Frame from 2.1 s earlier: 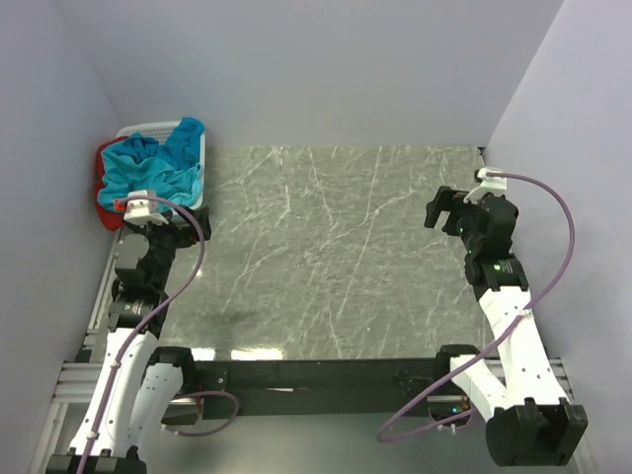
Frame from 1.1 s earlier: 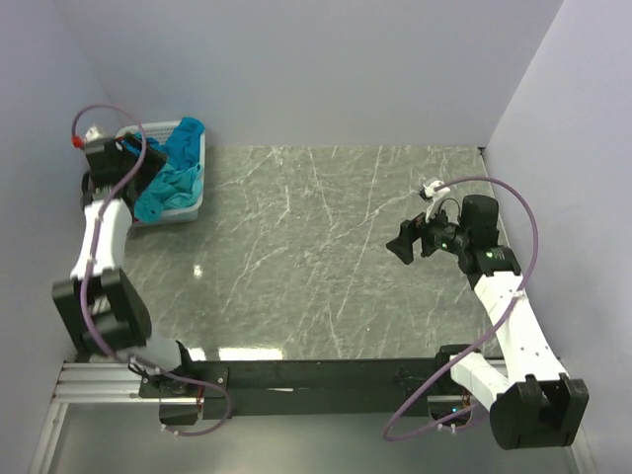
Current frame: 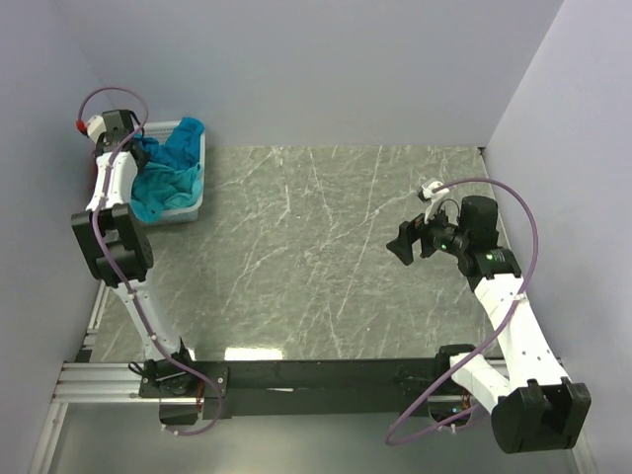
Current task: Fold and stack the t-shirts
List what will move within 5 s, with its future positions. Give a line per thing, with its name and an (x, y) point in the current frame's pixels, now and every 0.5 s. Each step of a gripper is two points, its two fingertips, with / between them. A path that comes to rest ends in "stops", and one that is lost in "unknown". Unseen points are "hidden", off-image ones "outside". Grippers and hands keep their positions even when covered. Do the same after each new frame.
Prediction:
teal t-shirt: (148, 178) (155, 123) (213, 99) (278, 176) (329, 230) (329, 230) (329, 230) (328, 229) (348, 231) (355, 232) (357, 220)
robot's left gripper: (137, 167)/(137, 167) (134, 53)/(134, 53) outside (309, 108)/(309, 108) (269, 182)/(299, 184) (237, 224)/(268, 234) (228, 222)/(259, 231) (233, 224)/(263, 234) (257, 235)/(283, 245) (296, 227)/(313, 232) (307, 215)/(307, 215)
robot's right gripper: (387, 244)/(410, 226) (388, 244)/(411, 227) (390, 243)/(414, 226) (392, 242)/(418, 225) (391, 244)/(415, 225) (365, 266)/(378, 243) (359, 251)/(370, 237) (373, 230)/(373, 230) (438, 219)/(438, 219) (430, 223)/(430, 223) (430, 201)/(430, 201)

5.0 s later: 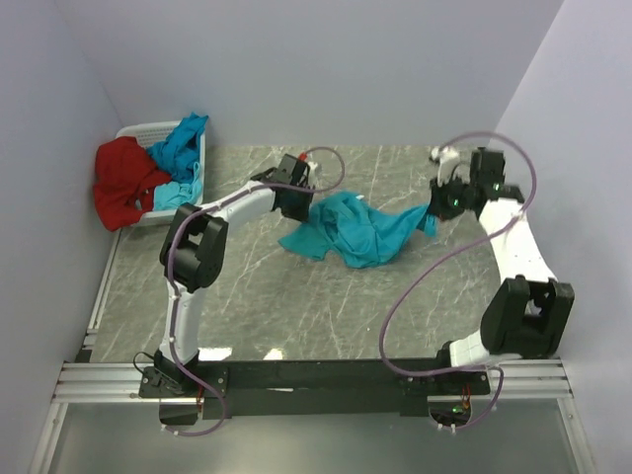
teal t-shirt: (355, 230) (368, 102) (328, 247) (331, 251) (332, 252) (332, 252) (338, 236) (367, 171) (368, 242) (368, 251) (368, 251)
robot's left gripper: (307, 220)/(307, 220) (248, 76)/(248, 76) (238, 252)/(265, 255) (250, 235)/(275, 233) (275, 219)/(294, 218) (289, 228)/(302, 228) (291, 226)/(291, 226) (265, 105)/(265, 105) (259, 178)/(270, 178) (292, 214)/(310, 217) (367, 254)/(382, 263)
robot's right gripper: (429, 210)/(429, 210) (494, 98)/(494, 98) (434, 274)/(458, 255) (400, 264)/(414, 250) (364, 217)/(375, 215) (352, 215)/(360, 215) (356, 203)/(356, 203) (409, 86)/(409, 86) (352, 300)/(356, 284) (384, 254)/(399, 238) (421, 238)/(438, 237)

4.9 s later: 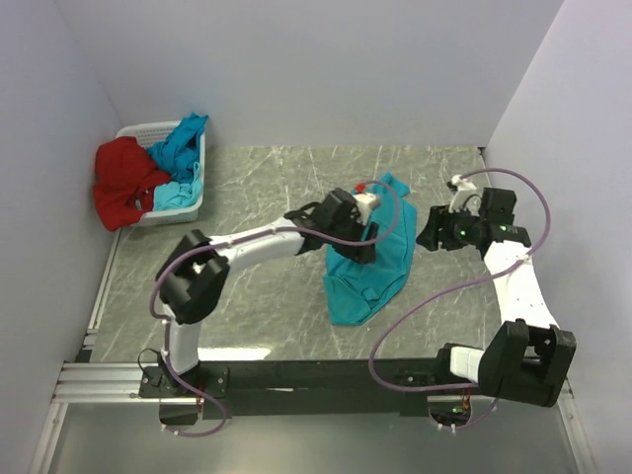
teal t-shirt: (368, 251) (368, 251) (367, 249) (367, 249) (367, 249) (367, 249) (368, 247) (327, 226) (315, 220) stops
robot's left gripper: (359, 252)/(375, 261) (392, 265)/(408, 277) (388, 268)/(392, 271) (382, 251)/(393, 257) (389, 260)/(401, 267) (389, 271)/(393, 274) (379, 261)/(379, 261) (229, 191)/(242, 183) (241, 168)/(268, 172) (227, 230)/(255, 245) (250, 245)/(267, 265)
robot's right gripper: (417, 240)/(434, 237) (429, 238)/(445, 238) (429, 239)/(444, 239) (428, 241)/(442, 240) (428, 241)/(442, 241) (428, 242)/(442, 241) (429, 242)/(443, 241) (427, 244)/(441, 242) (392, 271)/(400, 250) (360, 270)/(359, 250) (354, 262)/(354, 257)

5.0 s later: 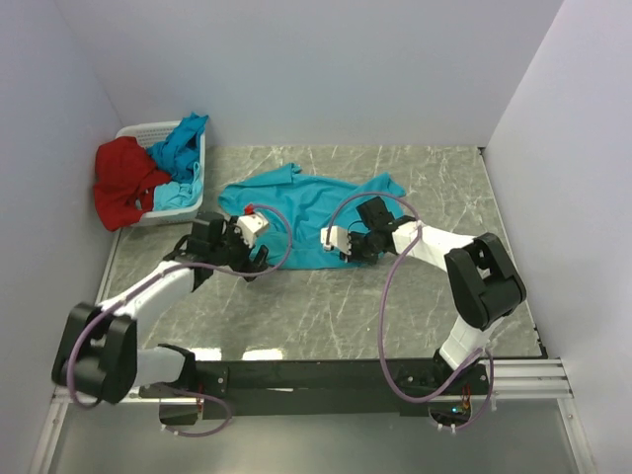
teal t-shirt: (315, 220) (315, 220) (318, 209) (340, 124) (346, 232) (353, 235) (354, 235) (354, 235) (353, 233) (350, 214) (336, 155)
robot's left gripper: (250, 246)/(267, 266) (264, 254)/(268, 259) (267, 223)/(267, 223) (251, 95)/(251, 95) (259, 249)/(278, 279) (256, 222)/(284, 234) (289, 261)/(314, 268) (281, 286)/(306, 297) (292, 290)/(301, 293) (289, 251)/(289, 251) (260, 98)/(260, 98)
robot's right gripper: (355, 261)/(355, 257) (355, 257)/(355, 257) (365, 225)/(365, 225) (407, 83)/(407, 83) (401, 284)/(405, 268) (390, 263)/(397, 250) (397, 267)/(404, 256) (417, 293)/(419, 279) (418, 283)/(418, 282) (419, 227)/(419, 227) (460, 105)/(460, 105)

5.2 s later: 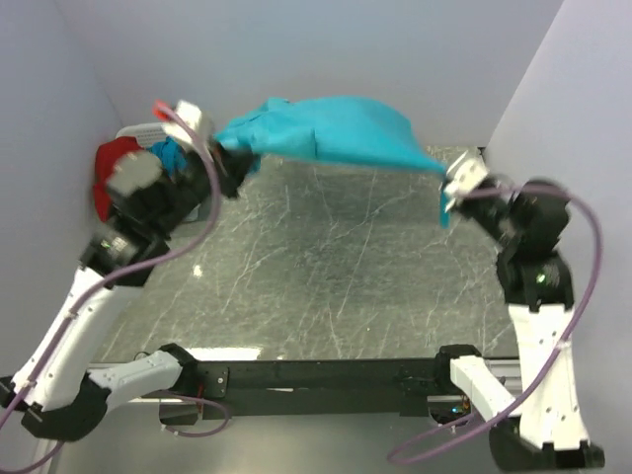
teal t-shirt: (331, 135) (351, 291) (351, 297) stops
robot's left gripper: (260, 152)/(260, 152) (271, 316)/(292, 324) (283, 234)/(309, 235) (284, 184)/(299, 184) (279, 199)/(290, 198) (289, 201)/(294, 201) (289, 200)/(289, 200) stops
robot's right gripper: (445, 171)/(445, 171) (424, 305)/(431, 288) (419, 258)/(431, 247) (433, 214)/(441, 212) (434, 204)/(442, 204) (435, 205)/(442, 204) (440, 204)/(448, 204) (444, 216)/(451, 216) (441, 223)/(447, 224) (437, 219)/(443, 219) (436, 220)/(441, 220)

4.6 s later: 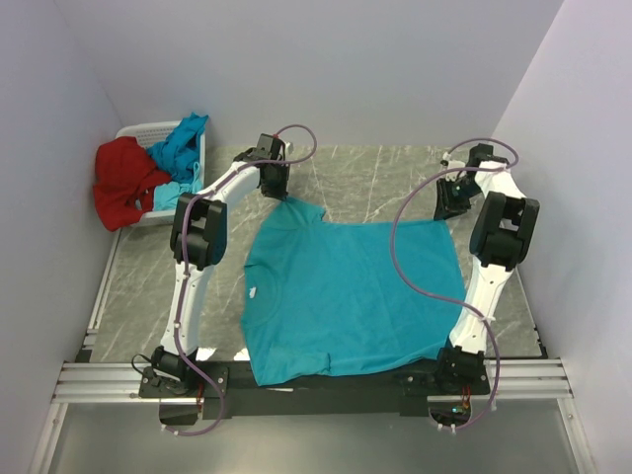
teal t-shirt: (350, 296) (350, 296) (347, 274) (340, 218) (332, 161) (341, 235) (344, 267) (339, 246) (343, 162) (337, 208) (333, 258)
robot's left gripper: (285, 200)/(285, 200) (285, 200)/(285, 200) (278, 197)/(278, 197) (247, 106)/(247, 106) (95, 29)/(95, 29) (217, 95)/(217, 95) (282, 176)/(282, 176) (269, 145)/(269, 145) (228, 83)/(228, 83) (142, 86)/(142, 86) (220, 110)/(220, 110)
robot's right gripper: (435, 219)/(441, 219) (439, 221)/(440, 221) (437, 210)/(437, 210) (457, 107)/(457, 107) (603, 107)/(603, 107) (492, 143)/(492, 143) (428, 194)/(428, 194) (432, 169)/(432, 169) (481, 106)/(481, 106) (563, 143)/(563, 143) (472, 156)/(472, 156)

